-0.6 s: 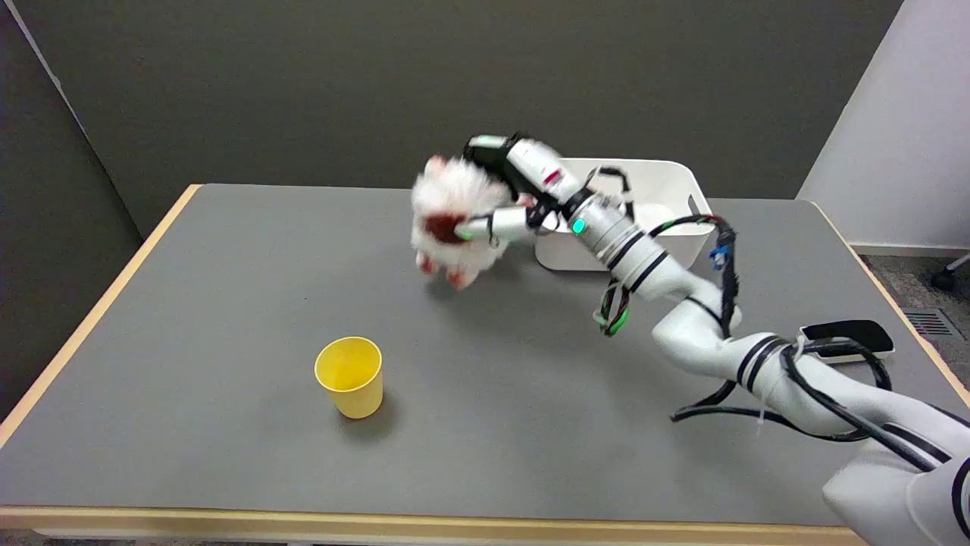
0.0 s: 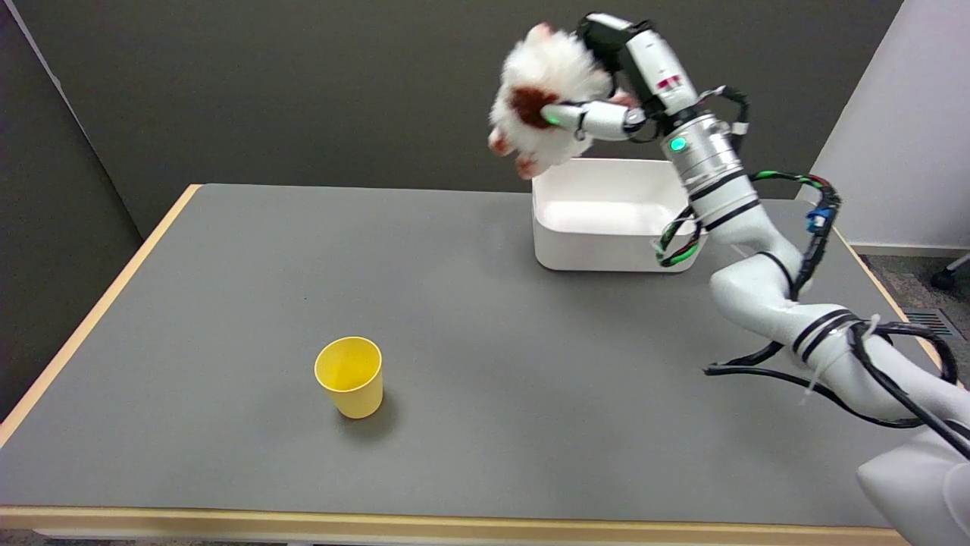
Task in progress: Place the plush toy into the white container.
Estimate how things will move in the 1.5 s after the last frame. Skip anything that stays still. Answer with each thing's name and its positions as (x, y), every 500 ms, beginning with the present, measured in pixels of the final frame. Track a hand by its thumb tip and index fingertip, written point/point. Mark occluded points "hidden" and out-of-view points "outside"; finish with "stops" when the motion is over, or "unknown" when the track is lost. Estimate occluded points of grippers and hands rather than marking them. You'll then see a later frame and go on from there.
white and brown plush toy: (550, 100) (607, 123) (616, 174) (606, 197)
five-fingered robot hand: (544, 114)/(577, 41) (595, 133)/(625, 68) (607, 161)/(625, 99) (609, 155)/(617, 89)

